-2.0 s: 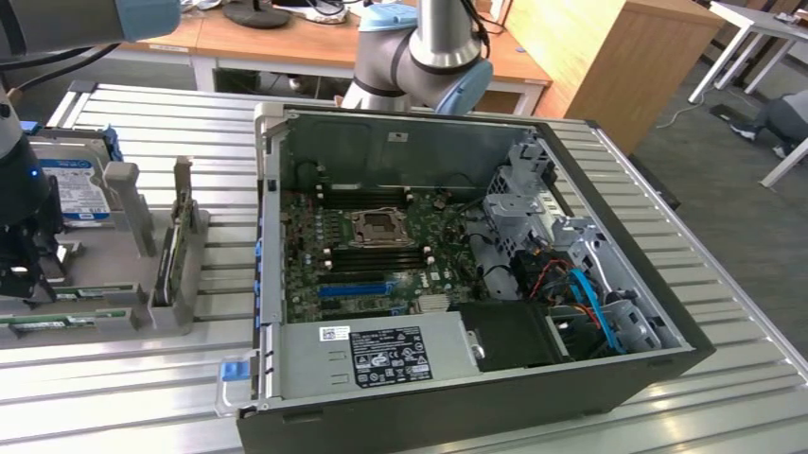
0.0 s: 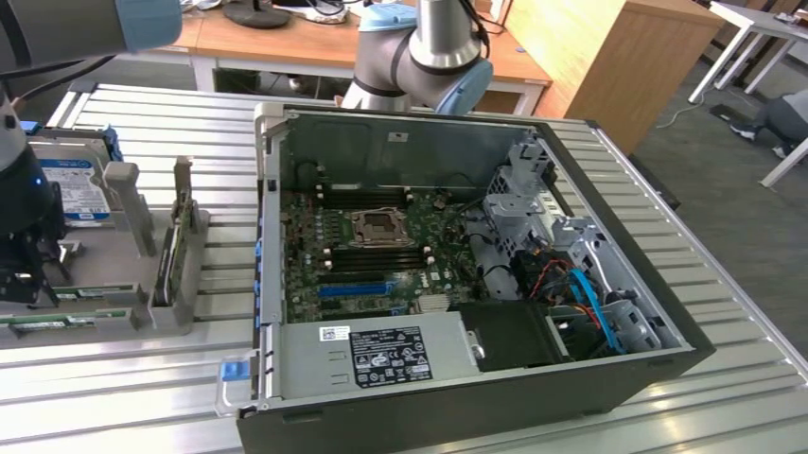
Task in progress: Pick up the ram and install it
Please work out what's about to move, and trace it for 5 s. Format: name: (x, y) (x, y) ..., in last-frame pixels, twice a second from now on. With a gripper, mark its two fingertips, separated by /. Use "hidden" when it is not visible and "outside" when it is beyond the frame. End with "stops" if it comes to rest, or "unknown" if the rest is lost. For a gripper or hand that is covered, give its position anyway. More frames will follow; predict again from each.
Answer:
black robot gripper: (57, 306)/(68, 281) (58, 308)/(70, 283) (60, 309)/(71, 284) (61, 311)/(73, 286) (62, 313)/(74, 288) (64, 317)/(76, 293) (66, 320)/(78, 296) stops

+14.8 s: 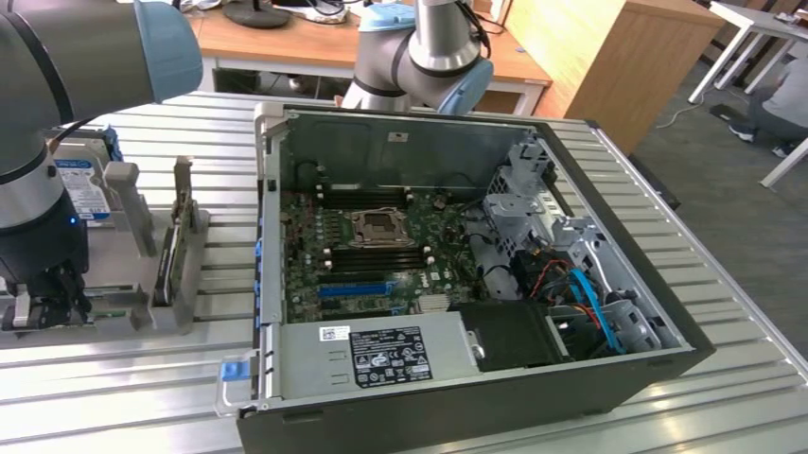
green RAM stick: (64, 322) (64, 322) (64, 322) (63, 320) (62, 318) (60, 317) (59, 315) (56, 312) (54, 309) (51, 305) (48, 300)
black robot gripper: (83, 320)/(85, 317) (83, 320)/(85, 317) (83, 320)/(85, 317) (82, 319)/(84, 315) (81, 317)/(82, 313) (80, 315)/(81, 312) (79, 313)/(80, 310) (77, 311)/(78, 307) (74, 307)/(75, 303) (71, 302)/(73, 299) (68, 297)/(69, 293)

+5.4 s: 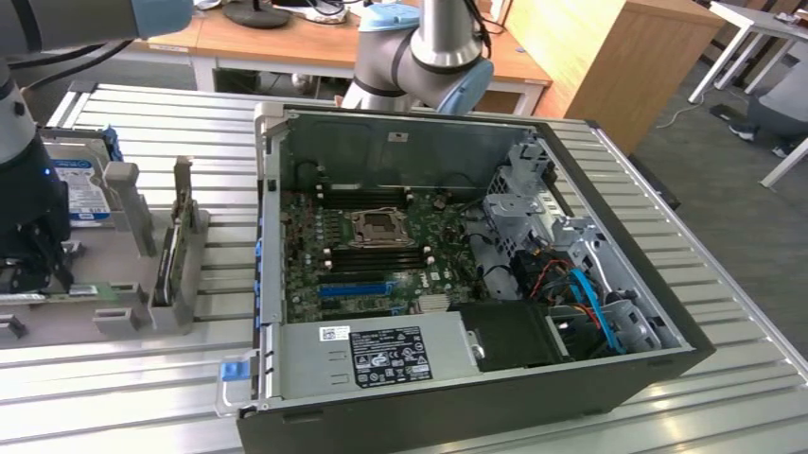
green RAM stick: (45, 295) (42, 289) (38, 283) (35, 278) (31, 272) (28, 266) (25, 261) (20, 254) (16, 246) (12, 238) (9, 230)
black robot gripper: (66, 293)/(67, 289) (63, 287)/(64, 283) (59, 281)/(61, 277) (56, 275)/(57, 271) (52, 269)/(54, 265) (49, 263)/(50, 259) (45, 257)/(46, 253) (40, 250)/(42, 246) (35, 242)/(38, 238) (30, 234)/(33, 230) (25, 226)/(27, 222)

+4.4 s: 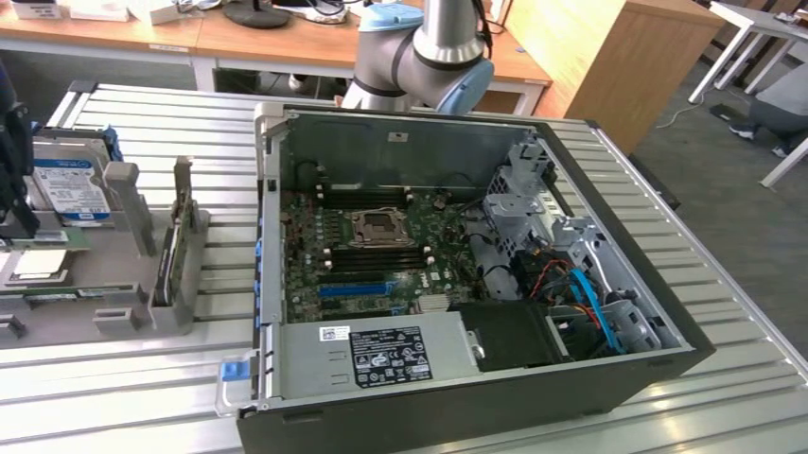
green RAM stick: (13, 240) (10, 231) (7, 223) (4, 215) (1, 207) (1, 200) (1, 193) (0, 187) (0, 183) stops
black robot gripper: (32, 236)/(34, 232) (26, 228)/(28, 224) (20, 220)/(23, 216) (15, 212)/(17, 208) (10, 206)/(13, 202) outside outside outside outside outside outside

